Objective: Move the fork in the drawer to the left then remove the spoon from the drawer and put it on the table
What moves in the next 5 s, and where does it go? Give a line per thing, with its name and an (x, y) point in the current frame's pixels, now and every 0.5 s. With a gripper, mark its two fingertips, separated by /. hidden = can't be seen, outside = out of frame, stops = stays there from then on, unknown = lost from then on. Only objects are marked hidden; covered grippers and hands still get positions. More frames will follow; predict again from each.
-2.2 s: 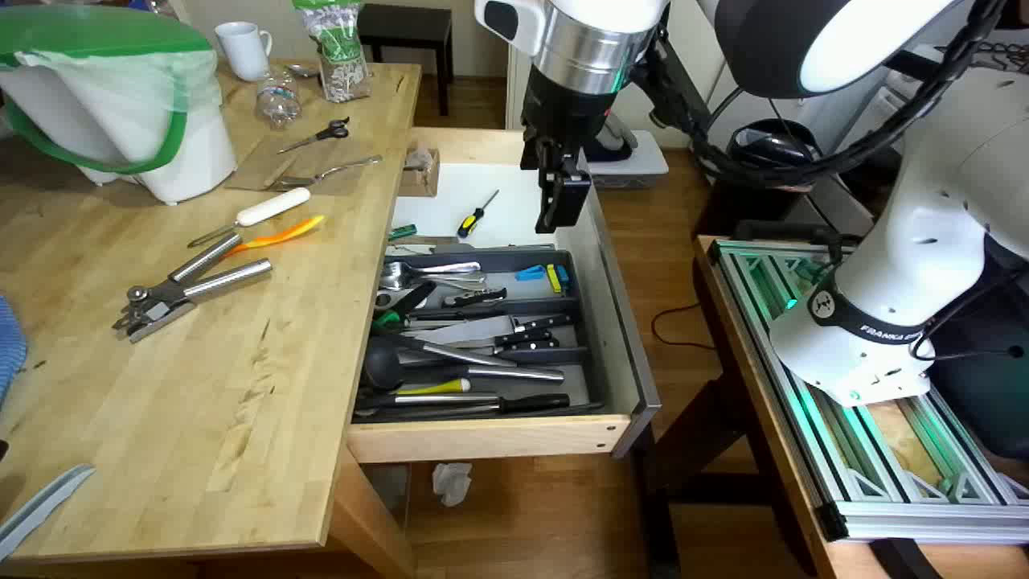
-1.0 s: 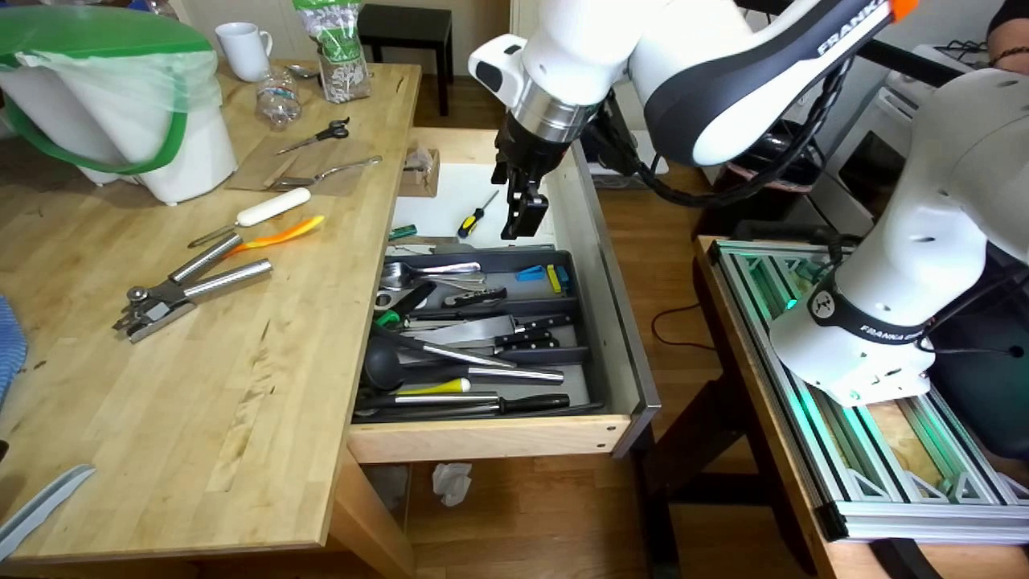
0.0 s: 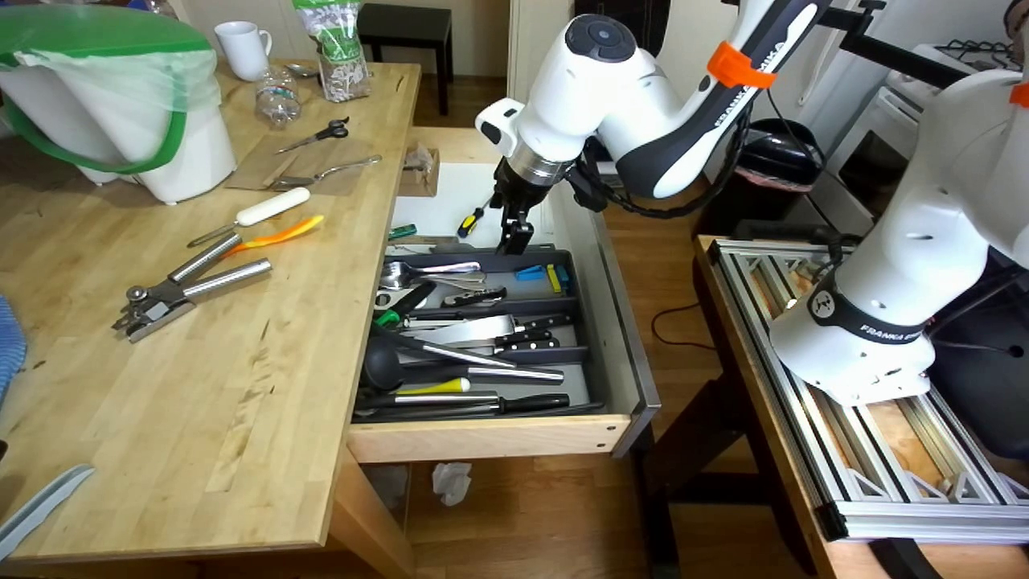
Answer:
gripper: (493, 210)/(500, 253) (481, 216)/(483, 257) (459, 223)/(459, 261) (442, 245)/(441, 260) (430, 251)/(428, 267) (424, 264)/(423, 278) (429, 265)/(428, 275) (430, 266)/(430, 276) (429, 267)/(429, 269) (431, 270)/(431, 272) (420, 257)/(420, 259)

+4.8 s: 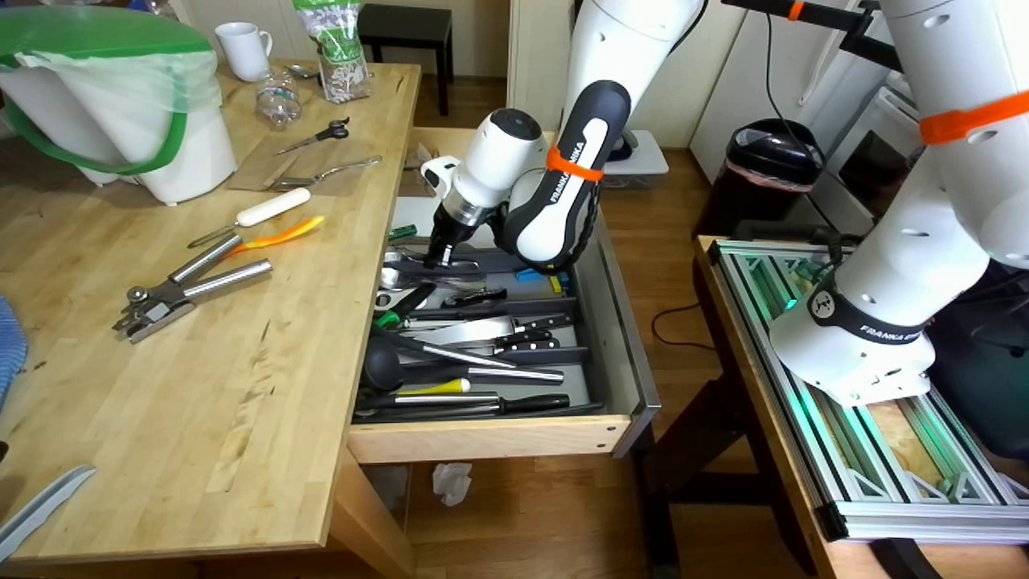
silver fork: (426, 265) (414, 270) (423, 294) (432, 301) (436, 304) (436, 308) stops
gripper: (428, 265)/(427, 267) (406, 273)/(406, 275) (413, 304)/(414, 306) (430, 307)/(430, 309) (434, 310)/(434, 312) (436, 308)/(437, 312) (434, 288)/(437, 309) (452, 250)/(453, 281) (448, 255)/(449, 273) (436, 263)/(436, 281) (436, 273)/(436, 286)

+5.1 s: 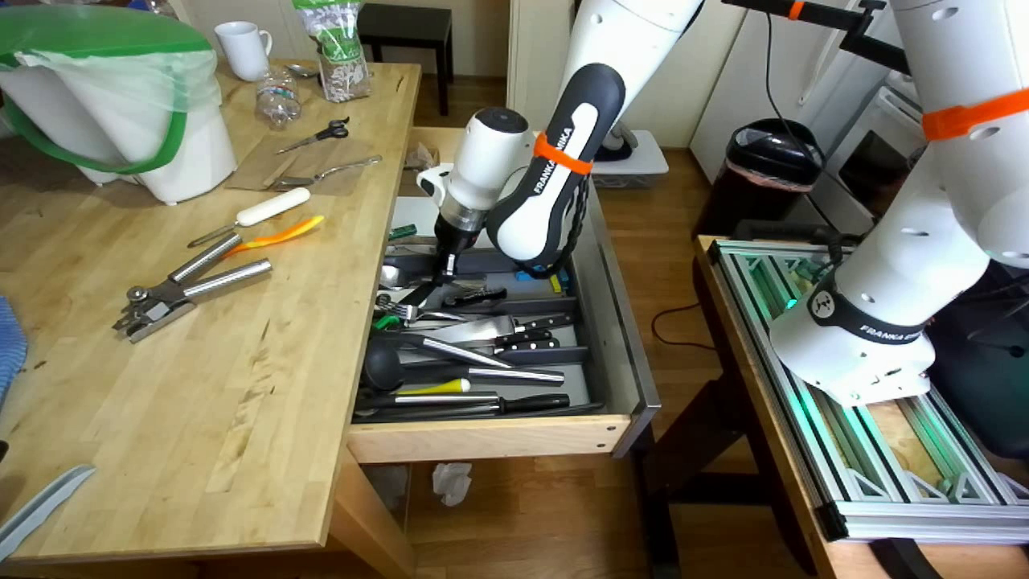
large silver spoon: (428, 275) (428, 277) (426, 277) (432, 275) (448, 273) (465, 269) (479, 249) (442, 211) (398, 170) (379, 167) (361, 177)
gripper: (436, 274)/(436, 285) (436, 278)/(436, 287) (435, 278)/(435, 282) (434, 273)/(434, 277) (450, 279)/(450, 283) (478, 264)/(479, 267) (496, 246)/(498, 248) (461, 205)/(463, 207) (416, 161)/(417, 164) (396, 165)/(397, 167) (381, 173)/(383, 176)

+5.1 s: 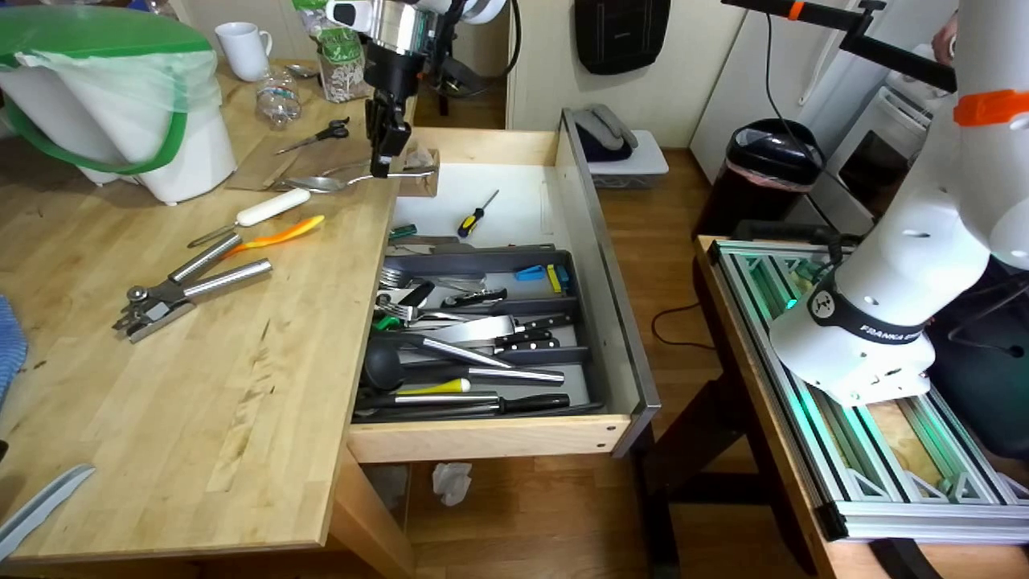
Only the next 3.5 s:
large silver spoon: (359, 179) (345, 180) (321, 186) (305, 195) (305, 204) stops
gripper: (379, 174)/(381, 177) (362, 174)/(365, 177) (337, 176)/(340, 179) (322, 188)/(326, 190) (325, 197)/(329, 199) (318, 193)/(328, 199) (284, 116)/(318, 136) (295, 43)/(335, 65)

